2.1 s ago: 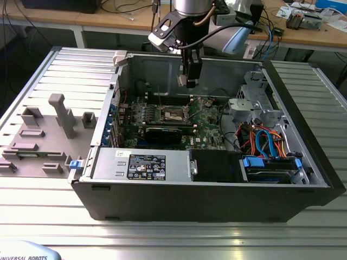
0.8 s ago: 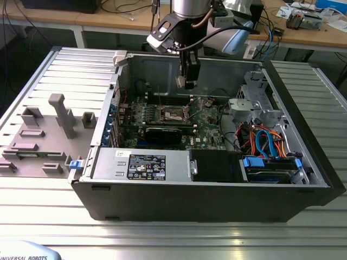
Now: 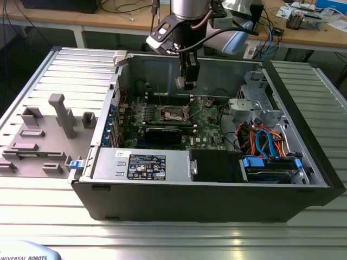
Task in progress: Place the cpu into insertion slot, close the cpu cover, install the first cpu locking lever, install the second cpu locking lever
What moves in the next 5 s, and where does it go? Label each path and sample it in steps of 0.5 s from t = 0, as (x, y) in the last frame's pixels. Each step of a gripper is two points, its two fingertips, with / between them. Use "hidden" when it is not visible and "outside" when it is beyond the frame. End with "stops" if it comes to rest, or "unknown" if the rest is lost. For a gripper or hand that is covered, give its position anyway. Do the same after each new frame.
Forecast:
silver cpu chip: (186, 83) (186, 84) (185, 85) (184, 86) (184, 86) (184, 86) (183, 88) (183, 90) (183, 91) stops
gripper: (188, 89)/(185, 79) (187, 91)/(185, 80) (186, 92)/(184, 82) (185, 93)/(184, 82) (185, 93)/(184, 82) (185, 93)/(184, 83) (185, 94)/(184, 84) (185, 96)/(184, 85) (185, 97)/(183, 86) stops

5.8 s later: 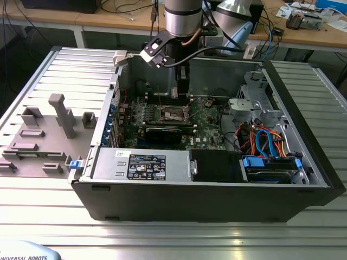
silver cpu chip: (181, 93) (179, 94) (179, 95) (178, 96) (178, 98) (177, 100) (177, 101) stops
gripper: (182, 99)/(181, 89) (181, 101)/(180, 90) (180, 102)/(179, 91) (179, 103)/(179, 92) (179, 104)/(178, 94) (178, 106)/(178, 95) (178, 107)/(177, 97) stops

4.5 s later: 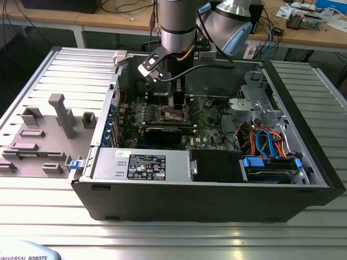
silver cpu chip: (177, 103) (177, 104) (176, 104) (176, 105) (176, 106) (175, 107) (175, 108) stops
gripper: (178, 109)/(177, 99) (178, 109)/(177, 99) (178, 110)/(177, 100) (177, 111)/(177, 101) (177, 112)/(177, 101) (176, 113)/(176, 103) (176, 115)/(175, 104) stops

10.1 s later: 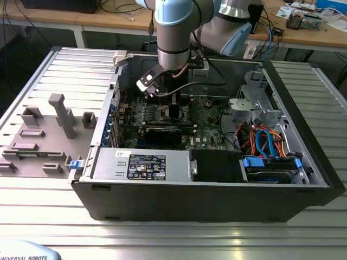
gripper: (174, 122)/(173, 109) (174, 121)/(173, 109) (174, 120)/(174, 107) (174, 117)/(174, 107) (174, 113)/(174, 109) (174, 111)/(174, 111) stops

